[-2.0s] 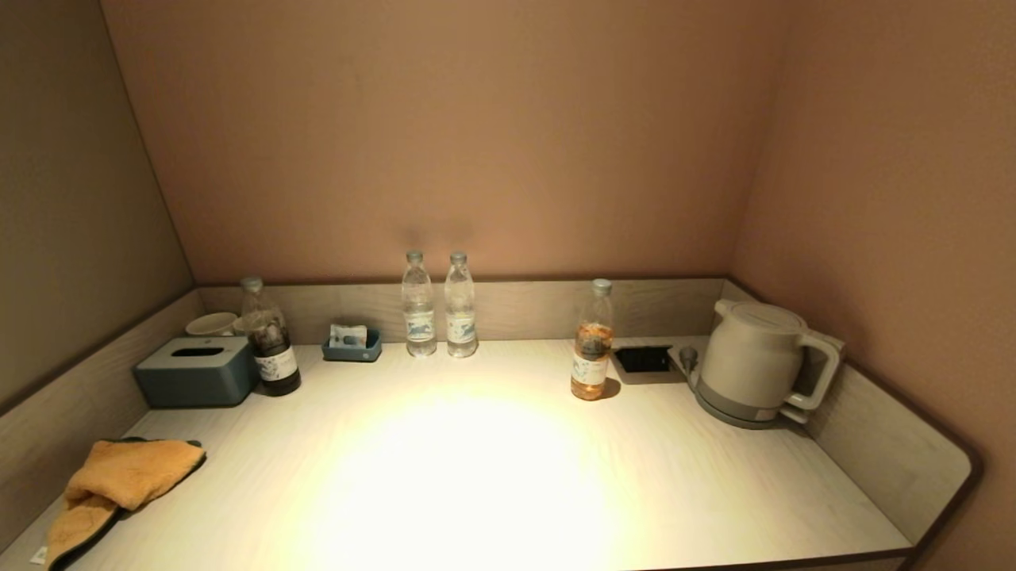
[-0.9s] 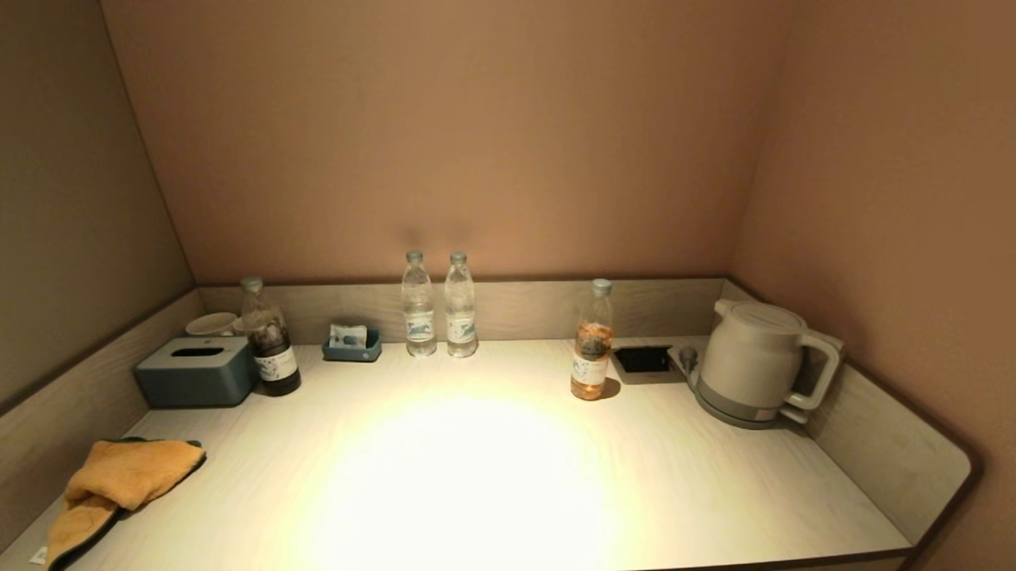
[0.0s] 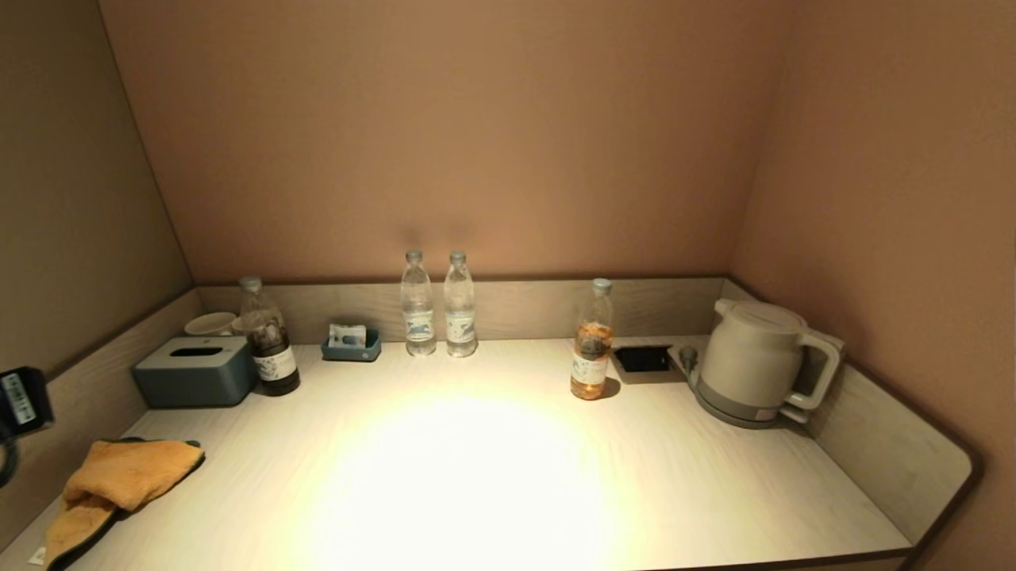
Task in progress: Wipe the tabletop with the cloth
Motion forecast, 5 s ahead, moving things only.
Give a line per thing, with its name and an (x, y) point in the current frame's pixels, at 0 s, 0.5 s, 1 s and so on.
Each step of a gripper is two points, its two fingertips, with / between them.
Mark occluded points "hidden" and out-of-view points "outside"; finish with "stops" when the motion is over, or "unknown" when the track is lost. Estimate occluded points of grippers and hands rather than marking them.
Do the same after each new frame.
robot's left gripper: (39, 403)/(42, 402) (100, 419)/(103, 419) (116, 435)/(119, 434) (114, 443)/(135, 436) (92, 461)/(156, 440) (89, 467)/(165, 434) (84, 474)/(165, 435) (91, 478)/(172, 440) (100, 484)/(179, 448) (119, 478)/(164, 458) (136, 465)/(141, 462)

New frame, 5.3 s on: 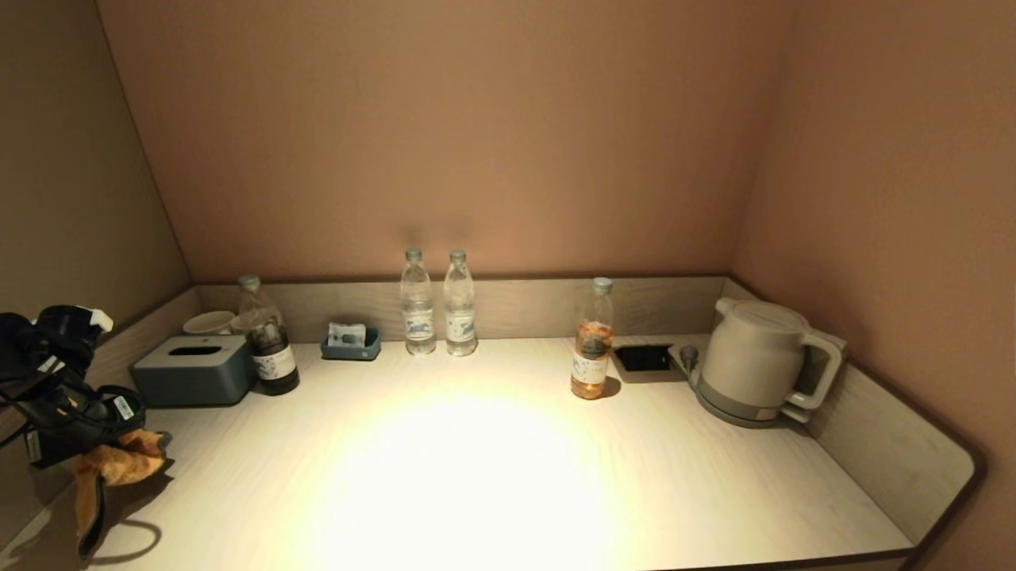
orange cloth: (114, 471) (198, 359) (334, 342) (402, 361) (420, 385) (422, 401) (420, 412) (411, 429) (403, 457) (435, 490) (467, 469)
robot's left gripper: (129, 436)/(134, 434) (198, 337)/(204, 335) (346, 323)/(351, 322) (405, 348)/(410, 347) (426, 369)/(431, 369) (434, 387)/(438, 387) (435, 396)/(439, 397) (427, 416)/(431, 417) (423, 445)/(427, 446) (450, 466)/(455, 466) (480, 457)/(485, 458)

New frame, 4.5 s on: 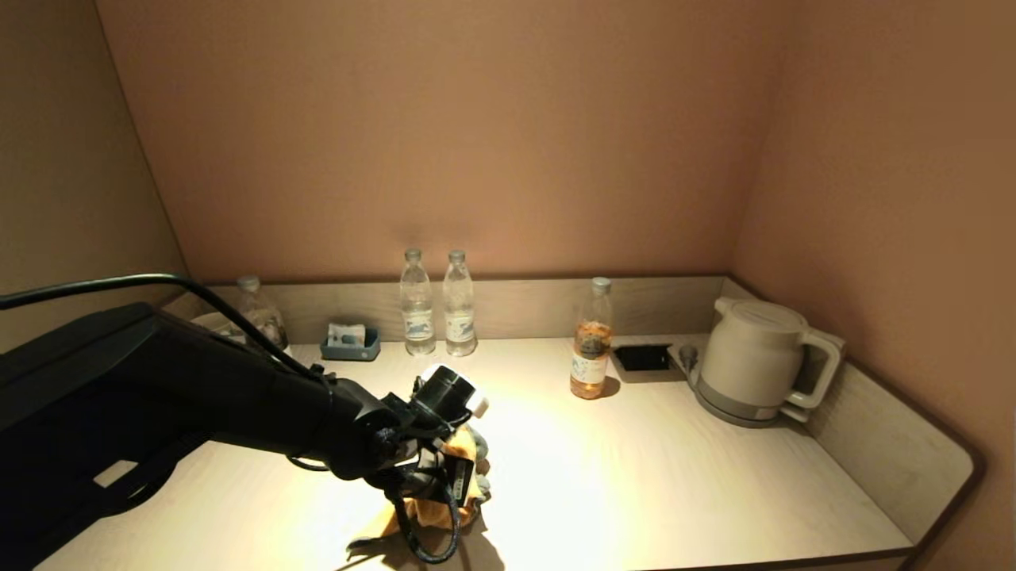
orange cloth: (433, 492) (465, 471) (483, 449) (442, 430) (401, 423) (394, 460) (453, 500) (510, 506) (495, 508) (420, 484) (370, 472)
robot's left gripper: (448, 465)/(453, 466) (478, 458)/(483, 459) (500, 431)/(505, 432) (477, 403)/(481, 404) (408, 397)/(412, 398) (402, 446)/(406, 447) (468, 469)/(472, 471) (528, 485)/(533, 488) (494, 497)/(498, 499) (418, 469)/(422, 471) (362, 465)/(366, 467)

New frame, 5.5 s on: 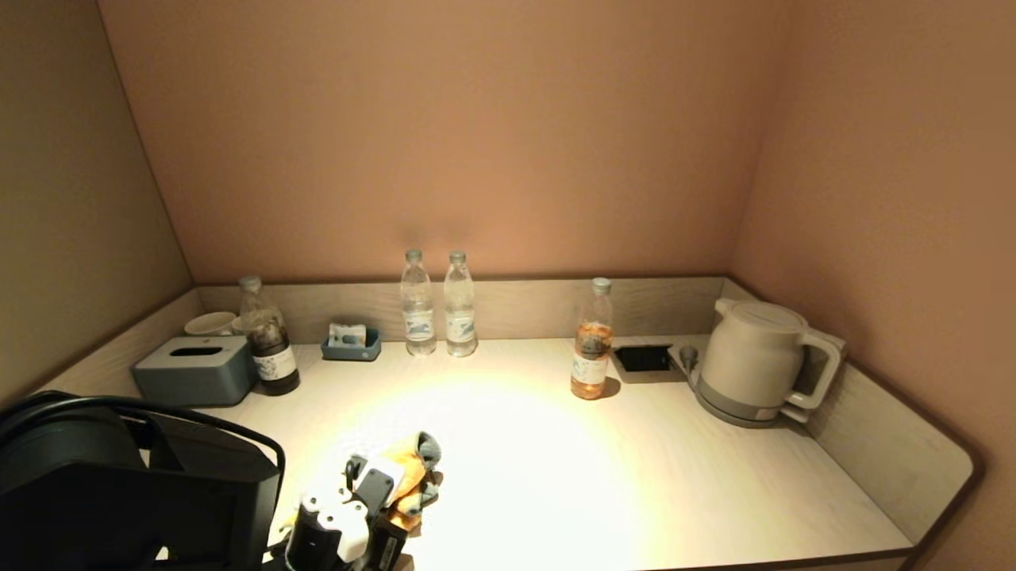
orange cloth: (386, 490) (443, 503) (467, 501) (458, 438) (450, 387) (446, 405) (461, 414) (482, 421) (437, 462) (370, 521) (326, 525)
robot's left gripper: (393, 481)/(397, 483) (447, 493)/(452, 496) (472, 491)/(476, 494) (458, 411)/(463, 413) (455, 351)/(459, 352) (449, 383)/(453, 385) (463, 386)/(467, 387) (494, 395)/(498, 396) (465, 439)/(469, 441) (375, 524)/(380, 526) (339, 544)/(345, 546)

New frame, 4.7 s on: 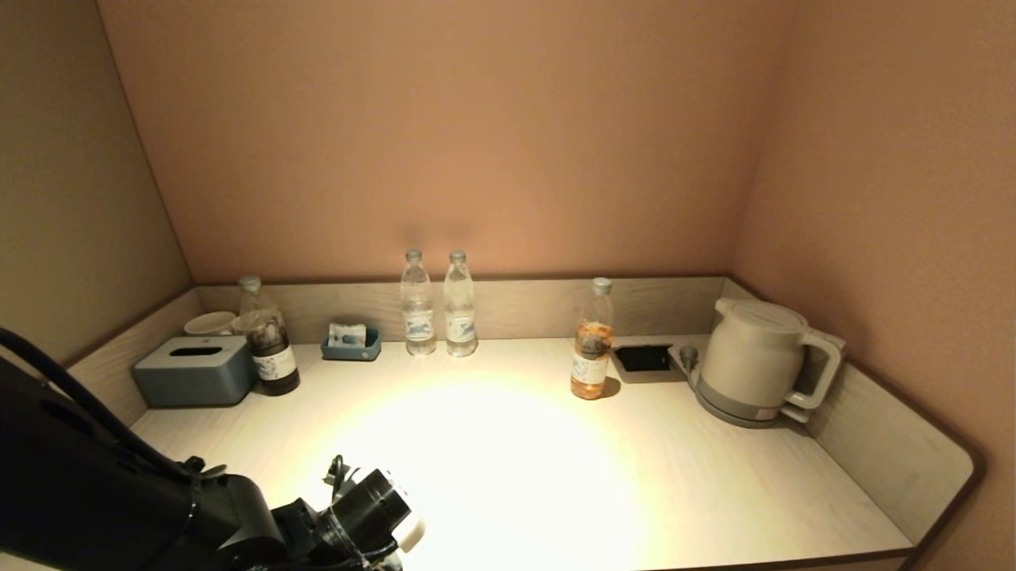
orange cloth: (343, 547) (301, 499) (121, 362) (90, 363) (96, 378) (116, 391) (132, 412) (148, 444) stops
robot's left gripper: (352, 553)/(358, 555) (305, 490)/(311, 491) (123, 348)/(131, 347) (81, 333)/(88, 332) (106, 369)/(112, 368) (126, 375)/(132, 374) (130, 382)/(135, 381) (108, 384)/(156, 374) (96, 378)/(155, 365) (111, 339)/(113, 338) (15, 259)/(18, 258)

